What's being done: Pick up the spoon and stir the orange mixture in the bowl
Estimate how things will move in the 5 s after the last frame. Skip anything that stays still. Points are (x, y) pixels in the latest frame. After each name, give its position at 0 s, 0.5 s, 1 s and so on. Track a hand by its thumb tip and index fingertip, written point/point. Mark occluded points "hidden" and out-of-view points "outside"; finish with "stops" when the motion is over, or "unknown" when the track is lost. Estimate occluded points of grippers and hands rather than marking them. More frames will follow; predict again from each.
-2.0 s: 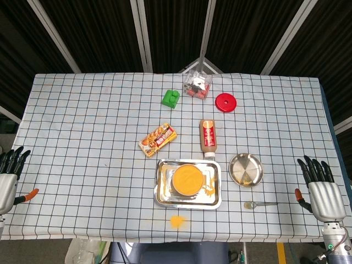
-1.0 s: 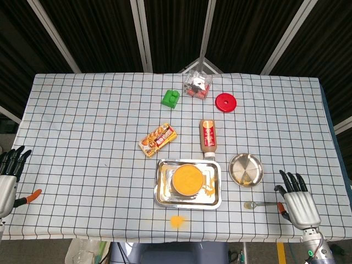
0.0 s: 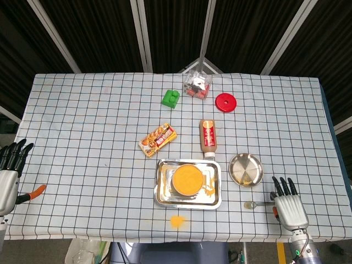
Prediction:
clear plastic spoon: (260, 205) (260, 205) (260, 205) (260, 205) (260, 205) (260, 205) (256, 193) (250, 180) (224, 178) (206, 175) (205, 172)
left robot hand: (45, 186)/(32, 145) (48, 188)/(39, 147) (49, 189)/(39, 147) (49, 188)/(39, 147) (48, 188)/(38, 147) (48, 188)/(38, 147) (48, 190)/(41, 148) (49, 190)/(43, 151) (48, 189)/(41, 149) stops
right robot hand: (274, 208)/(272, 199) (273, 205)/(271, 198) (272, 206)/(271, 199) (272, 206)/(271, 200) (273, 206)/(272, 201) (273, 207)/(273, 202) (270, 195)/(271, 191) (264, 183)/(264, 178) (238, 179)/(237, 175) (218, 176)/(216, 171) (216, 173)/(214, 168)

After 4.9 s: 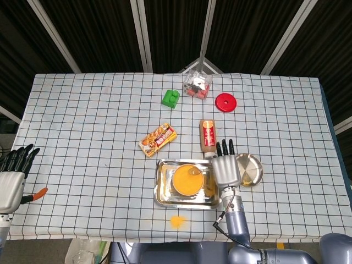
clear plastic spoon: (204, 170) (206, 175) (201, 176) (199, 177) stops
right robot hand: (215, 172)/(213, 167) (218, 176)/(216, 171) (213, 177)/(211, 172) (211, 177)/(209, 172) (212, 177)/(210, 172) (213, 178)/(212, 174) (212, 180)/(211, 176) (209, 180)/(208, 176) stops

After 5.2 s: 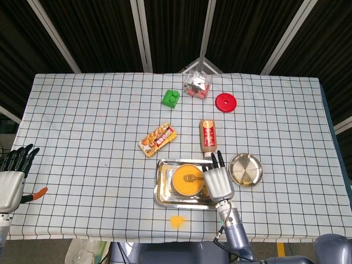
clear plastic spoon: (199, 178) (199, 178) (199, 178) (198, 180) (198, 182) (196, 180) (193, 178) (192, 181) (195, 183) (199, 182) (202, 185)
right robot hand: (208, 180)/(206, 175) (208, 180)/(206, 175) (208, 180)/(206, 175) (208, 180)/(207, 176) (208, 181)/(207, 176) (206, 180)/(204, 176) (204, 180)/(202, 176) (201, 183)/(198, 178) (200, 184)/(197, 180) (204, 183)/(200, 179) (206, 186)/(204, 181)

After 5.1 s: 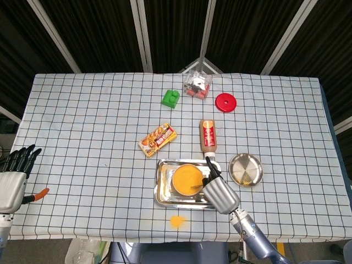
clear plastic spoon: (203, 185) (202, 185) (198, 178) (203, 183) (204, 184) (201, 181) (201, 175) (203, 171) (202, 177) (199, 180) (205, 168)
right robot hand: (207, 186)/(204, 182) (206, 186)/(203, 182) (203, 179)/(200, 175) (207, 184)/(204, 179) (208, 186)/(205, 181) (205, 182)/(202, 178) (206, 176)/(203, 172) (208, 173)/(205, 169) (206, 178)/(203, 174) (203, 181)/(200, 177) (210, 169)/(208, 166)

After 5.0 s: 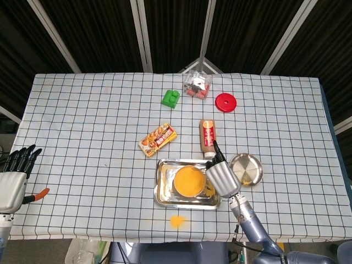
clear plastic spoon: (205, 168) (206, 173) (203, 179) (198, 183) (196, 184) (198, 183) (201, 181) (205, 177) (206, 179) (239, 156) (253, 159)
right robot hand: (210, 169)/(208, 166) (211, 174)/(208, 171) (208, 180)/(205, 177) (205, 184)/(202, 181) (203, 185)/(199, 181) (205, 183)/(201, 180) (207, 181)/(204, 177) (211, 178)/(208, 174) (212, 180)/(210, 176) (249, 159)/(247, 155) (263, 161)/(261, 158)

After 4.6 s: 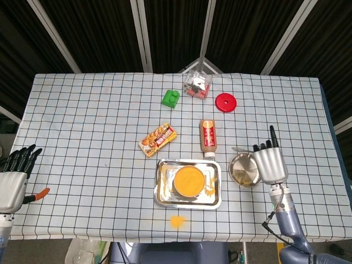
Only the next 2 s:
clear plastic spoon: (247, 151) (255, 161) (258, 168) (255, 170) (255, 169)
right robot hand: (258, 155)/(256, 151) (264, 163)/(262, 159) (266, 170)/(265, 166) (265, 172)/(263, 165) (266, 173)/(262, 160)

